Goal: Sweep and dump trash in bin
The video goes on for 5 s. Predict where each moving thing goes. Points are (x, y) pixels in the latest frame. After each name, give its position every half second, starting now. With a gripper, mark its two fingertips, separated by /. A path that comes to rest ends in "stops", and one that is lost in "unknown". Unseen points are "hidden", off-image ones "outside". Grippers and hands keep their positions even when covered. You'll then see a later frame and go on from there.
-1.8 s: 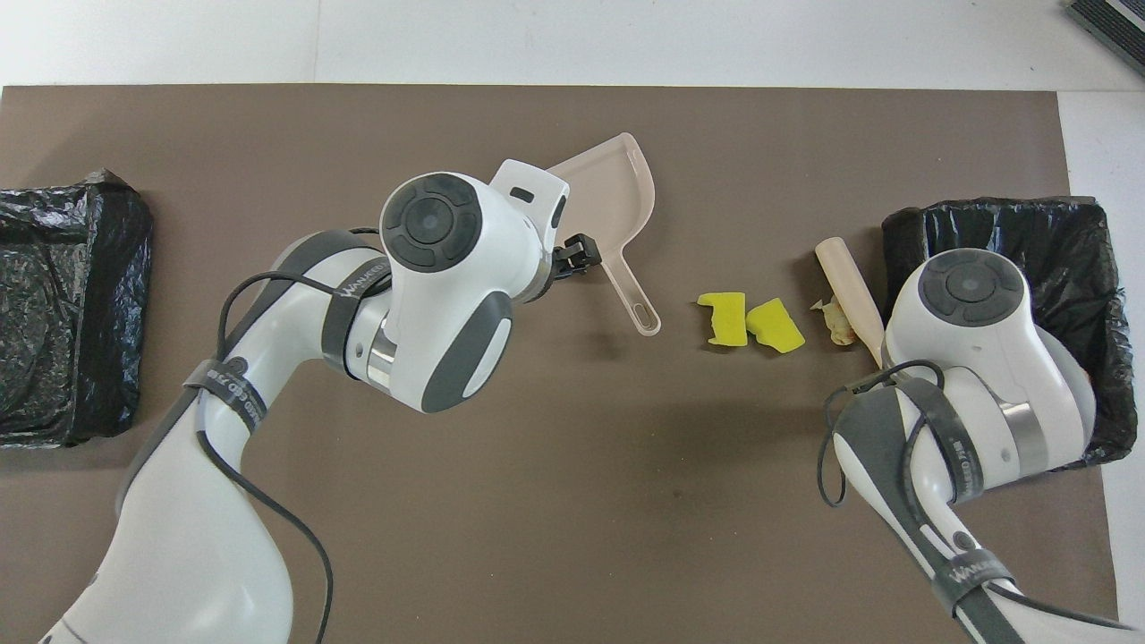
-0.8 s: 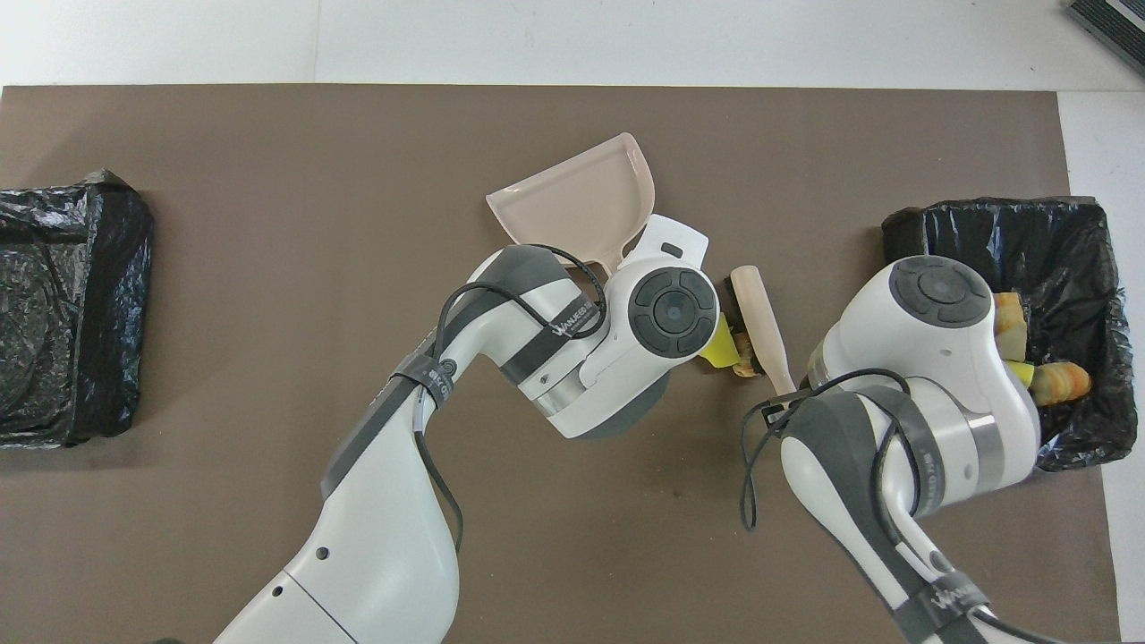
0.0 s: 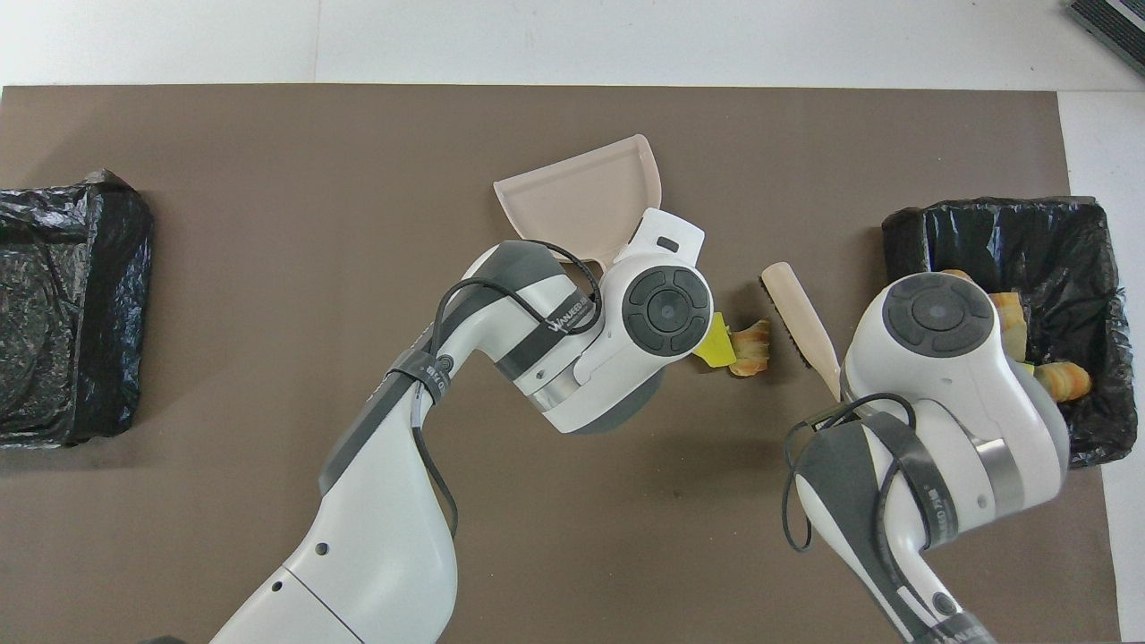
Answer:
beige dustpan: (587, 209) (587, 208) (562, 187) (523, 164) (487, 168) (459, 258) (457, 323) (473, 339) (486, 343) stops
beige hand brush: (821, 360) (803, 370) (798, 372) (793, 373) (773, 379) (692, 397) (619, 415) (564, 429) (552, 435) (638, 386) (620, 390)
notched yellow sponge piece: hidden hidden (676, 306) (676, 306) (669, 305) (633, 300) (598, 297) (569, 297) (567, 303) stops
chunky yellow sponge piece: (710, 342) (710, 342) (707, 342) (705, 342) (693, 342) (634, 344) (579, 344) (530, 332) (513, 325) stops
bread scrap: (750, 349) (750, 349) (747, 350) (746, 351) (733, 354) (665, 370) (600, 381) (567, 395) hidden (598, 397) (596, 401)
robot's left gripper: (634, 281)/(614, 289) (639, 283)/(614, 292) (612, 263)/(592, 270) (504, 229)/(480, 228) (375, 244)/(355, 231) (335, 287)/(328, 265) (366, 335)/(367, 312) (373, 339)/(374, 317) (397, 348)/(398, 325) stops
robot's right gripper: (871, 418)/(852, 426) (847, 428)/(828, 435) (833, 433)/(815, 439) (823, 436)/(805, 441) (761, 456)/(743, 459) (686, 474)/(668, 474) (614, 488)/(597, 486) (546, 512)/(528, 509) (600, 508)/(581, 510) (686, 442)/(669, 451) (662, 445)/(645, 452)

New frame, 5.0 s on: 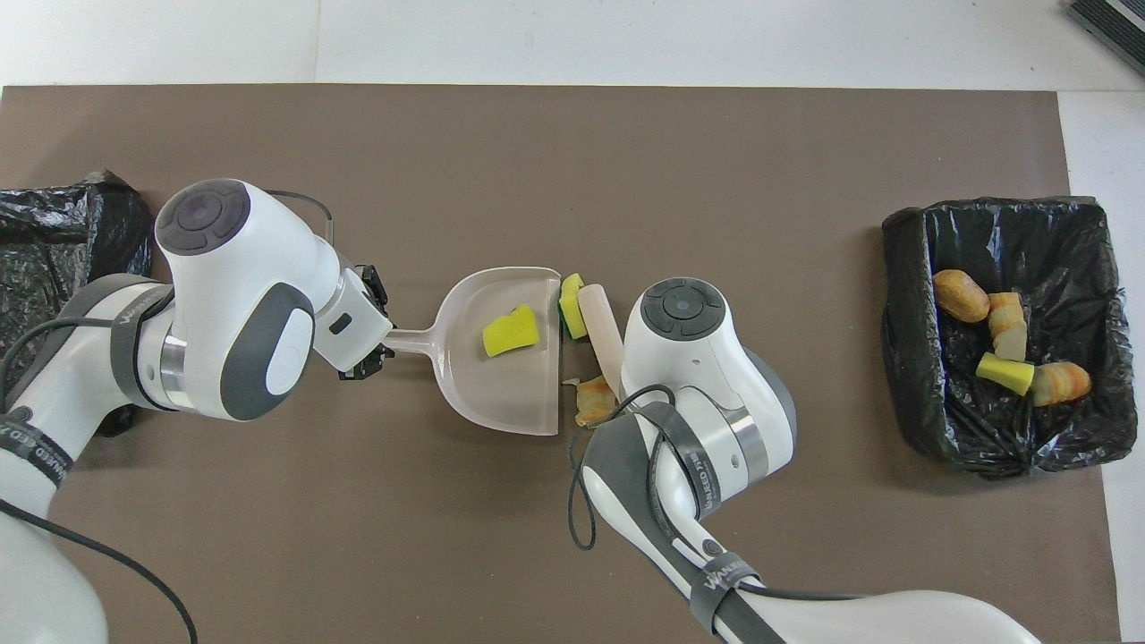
beige dustpan: (485, 349) (487, 350) (485, 345) (478, 340) (478, 340) (465, 338) (441, 336) (433, 336) (435, 333) (440, 333) (450, 334)
beige hand brush: (619, 390) (562, 395) (560, 394) (634, 431) (608, 436) (547, 419) (533, 399) (610, 376) (627, 405) (531, 419) (519, 421)
notched yellow sponge piece: (572, 306) (517, 289) (519, 300) (592, 348) (581, 347) (564, 331) (559, 331) (558, 331) (553, 331) (495, 333) (491, 334)
chunky yellow sponge piece: (510, 331) (481, 328) (481, 336) (476, 331) (476, 331) (465, 331) (437, 329) (429, 327) (430, 326) (437, 326) (445, 327)
bread scrap: (596, 401) (561, 404) (565, 394) (555, 392) (553, 392) (513, 385) (484, 383) (480, 381) (483, 378) (481, 383) (491, 385)
robot's left gripper: (388, 350)/(389, 328) (390, 356)/(391, 335) (389, 352)/(390, 330) (383, 348)/(384, 326) (383, 348)/(384, 327) (375, 350)/(375, 329) (344, 345)/(345, 324) (332, 343)/(332, 321) (340, 346)/(339, 324) (344, 348)/(344, 327) (358, 350)/(358, 329)
robot's right gripper: (657, 446)/(641, 452) (572, 470)/(555, 472) (578, 477)/(559, 479) (665, 510)/(646, 514) (621, 516)/(602, 518) (551, 507)/(533, 505) (521, 489)/(501, 485) (663, 459)/(643, 462) (637, 473)/(619, 477) (540, 494)/(522, 494) (514, 498)/(494, 498)

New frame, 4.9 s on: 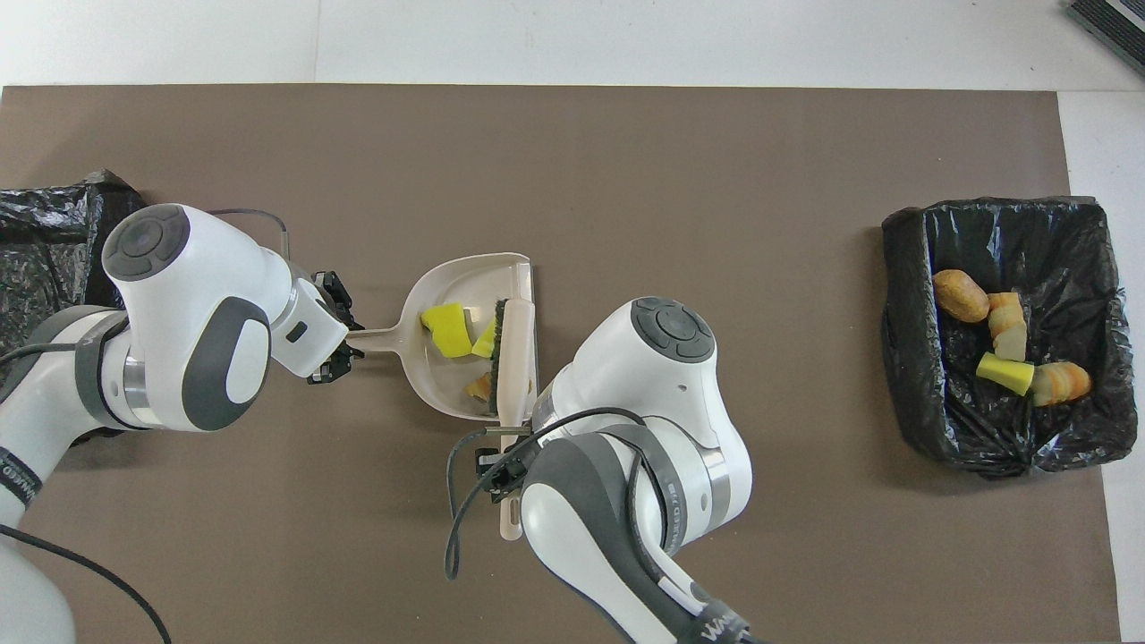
beige dustpan: (453, 336) (444, 328) (410, 306) (295, 270) (146, 277) (34, 295) (3, 312) hidden hidden hidden hidden
beige hand brush: (513, 413) (537, 446) (591, 488) (582, 523) (576, 532) stops
notched yellow sponge piece: (492, 336) (488, 328) (451, 306) (341, 269) (193, 275) (78, 292) (18, 308) (12, 281) (8, 277) stops
chunky yellow sponge piece: (447, 329) (438, 319) (403, 297) (290, 263) (139, 272) (27, 291) hidden hidden hidden hidden hidden
bread scrap: (492, 386) (489, 379) (453, 356) (341, 328) (199, 336) (84, 353) (21, 362) (51, 316) stops
robot's left gripper: (358, 351)/(358, 330) (353, 344)/(353, 323) (299, 314)/(299, 292) (186, 285)/(187, 262) (24, 296)/(25, 271) outside outside outside outside outside outside
robot's right gripper: (520, 493)/(501, 493) (514, 538)/(491, 538) (622, 600)/(599, 601) (601, 617)/(581, 618) (594, 615)/(574, 617) (591, 606)/(572, 607) (601, 584)/(538, 588) (637, 470)/(566, 468) (751, 357)/(675, 351) (924, 312)/(839, 306) (1121, 351)/(1022, 345)

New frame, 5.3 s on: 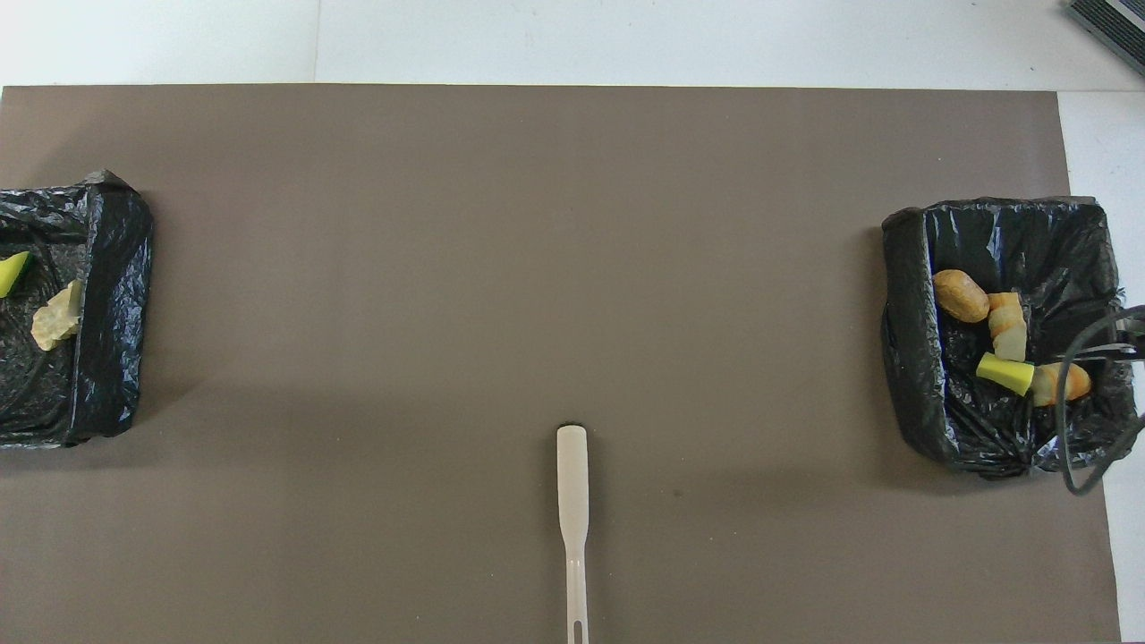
beige dustpan: hidden (59, 259) (252, 263) (400, 250) (462, 249) (523, 248) (571, 247) stops
robot's left gripper: outside outside (130, 333)/(111, 308) (359, 336)/(335, 320) (509, 322)/(486, 315) (566, 331)/(540, 327) (521, 273)/(452, 274) (337, 204)/(261, 200) (198, 224)/(114, 219) (134, 281)/(36, 279) (138, 307)/(40, 304)
robot's right gripper: outside/(1058, 356) outside/(1057, 355) outside/(1056, 347) outside/(1060, 323) outside/(1066, 317) outside/(1067, 311) outside/(1071, 303) outside/(1081, 300) outside/(1074, 305) outside/(1065, 315) outside/(1053, 324)

